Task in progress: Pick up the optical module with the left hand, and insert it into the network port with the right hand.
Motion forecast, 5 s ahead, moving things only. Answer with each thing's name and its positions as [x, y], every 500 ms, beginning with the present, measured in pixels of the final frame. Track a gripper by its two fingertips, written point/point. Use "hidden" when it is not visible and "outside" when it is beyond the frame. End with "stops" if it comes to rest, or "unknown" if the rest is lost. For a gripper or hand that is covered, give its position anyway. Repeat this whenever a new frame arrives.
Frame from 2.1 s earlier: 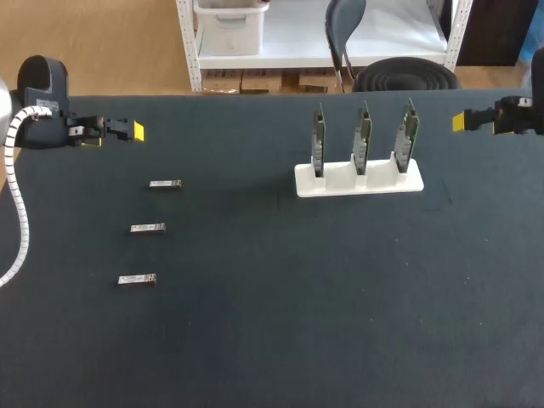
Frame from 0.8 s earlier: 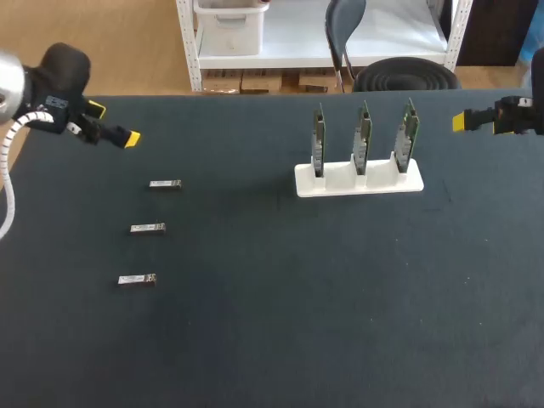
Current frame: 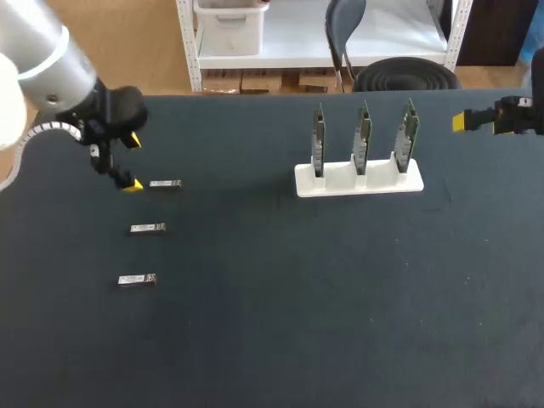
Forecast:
silver optical module: [165, 184] [165, 184] [165, 184] [165, 184] [166, 176] [166, 168] [172, 152] [196, 103] [221, 54] [251, 32] [289, 50]
robot's left gripper: [135, 147]/[136, 185] [145, 162]/[142, 201] [152, 166]/[150, 204] [153, 170]/[152, 206] [154, 172]/[153, 202] [152, 184]/[153, 190] [152, 152]/[154, 156] [152, 54]/[155, 57] [185, 28]/[189, 31] [252, 49]/[256, 52] [291, 65]/[291, 69]

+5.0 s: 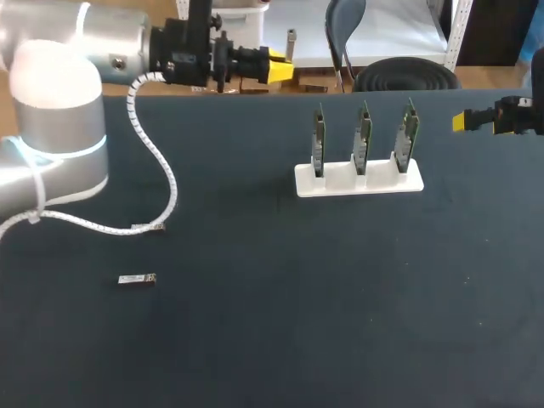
silver optical module: [289, 50] [302, 58] [316, 67] [329, 75] [327, 79] [325, 84] stops
robot's left gripper: [291, 65]/[291, 69] [316, 75]/[316, 79] [324, 77]/[325, 82] [330, 84]/[331, 89] [326, 91]/[327, 96] [326, 95]/[327, 99] stops
robot's right gripper: [457, 126]/[494, 129] [457, 126]/[494, 129] [457, 126]/[494, 129] [457, 126]/[494, 129] [457, 126]/[494, 129] [457, 126]/[494, 129] [457, 126]/[494, 129] [454, 119]/[491, 115] [437, 96]/[464, 73] [398, 90]/[409, 57] [375, 88]/[370, 58]

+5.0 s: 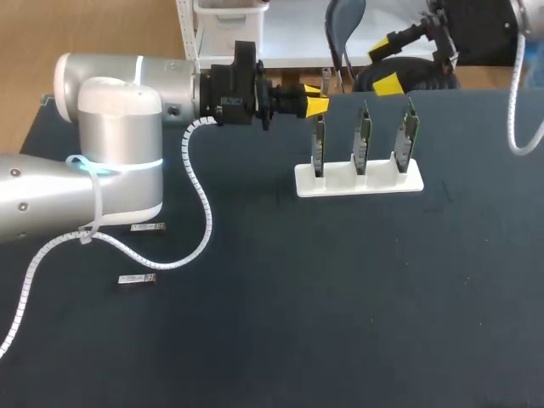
silver optical module: [325, 88] [325, 88] [325, 88] [325, 88] [325, 88] [325, 88] [325, 88] [326, 88] [328, 88] [331, 88] [336, 87]
robot's left gripper: [325, 98]/[326, 102] [325, 98]/[326, 102] [325, 98]/[326, 102] [325, 98]/[326, 102] [325, 98]/[326, 102] [325, 98]/[326, 102] [326, 99]/[327, 103] [323, 92]/[327, 109] [300, 92]/[308, 123] [305, 110]/[310, 141] [306, 116]/[311, 145]
robot's right gripper: [375, 88]/[370, 58] [359, 86]/[345, 63] [344, 92]/[334, 68] [333, 92]/[325, 65] [327, 91]/[321, 64] [325, 90]/[320, 65] [323, 79]/[323, 74] [325, 79]/[324, 75] [327, 80]/[327, 76] [330, 79]/[330, 75] [335, 79]/[334, 75]

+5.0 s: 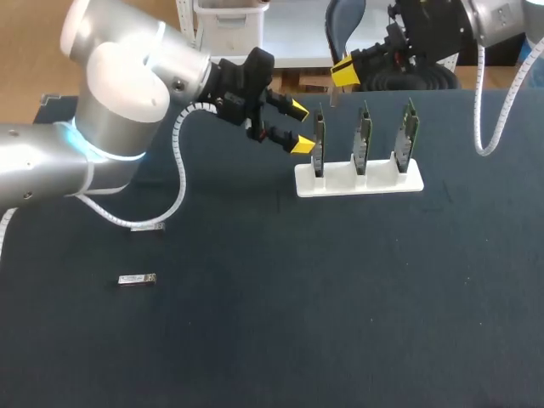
silver optical module: [336, 87] [336, 87] [336, 87] [335, 87] [333, 89] [328, 93] [324, 99] [322, 103] [321, 107] [320, 113] [320, 126]
robot's right gripper: [335, 79]/[334, 75] [336, 79]/[335, 75] [336, 79]/[335, 75] [335, 79]/[335, 75] [333, 82]/[332, 78] [324, 86]/[323, 82] [320, 91]/[319, 87] [318, 94]/[317, 90] [317, 97]/[316, 92] [317, 100]/[316, 95] [323, 104]/[318, 81]

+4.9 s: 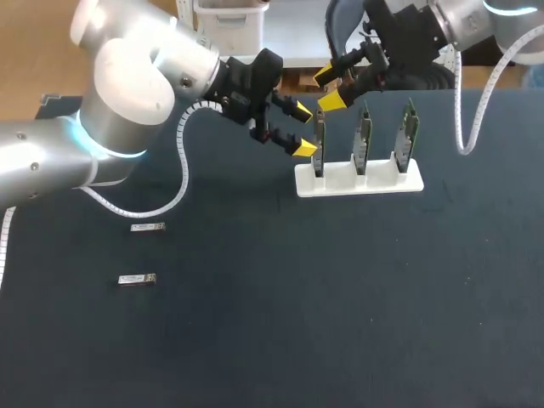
robot's right gripper: [320, 104]/[316, 83] [322, 99]/[320, 90] [318, 101]/[318, 101] [318, 106]/[318, 106] [318, 110]/[318, 109] [317, 108]/[317, 108] [336, 89]/[336, 89] [378, 96]/[377, 96] [384, 105]/[384, 105] [383, 105]/[383, 105] [384, 106]/[380, 101]

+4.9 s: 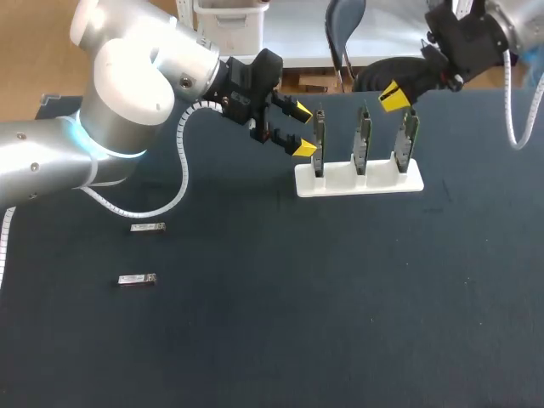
robot's left gripper: [309, 119]/[313, 149] [309, 119]/[313, 149] [288, 114]/[288, 151] [215, 138]/[215, 179] [158, 189]/[156, 235] [140, 215]/[134, 260] [137, 212]/[132, 254] [139, 212]/[133, 252] [140, 213]/[135, 252] [141, 218]/[137, 251] [140, 231]/[140, 237]
robot's right gripper: [383, 105]/[382, 103] [388, 113]/[376, 95] stops

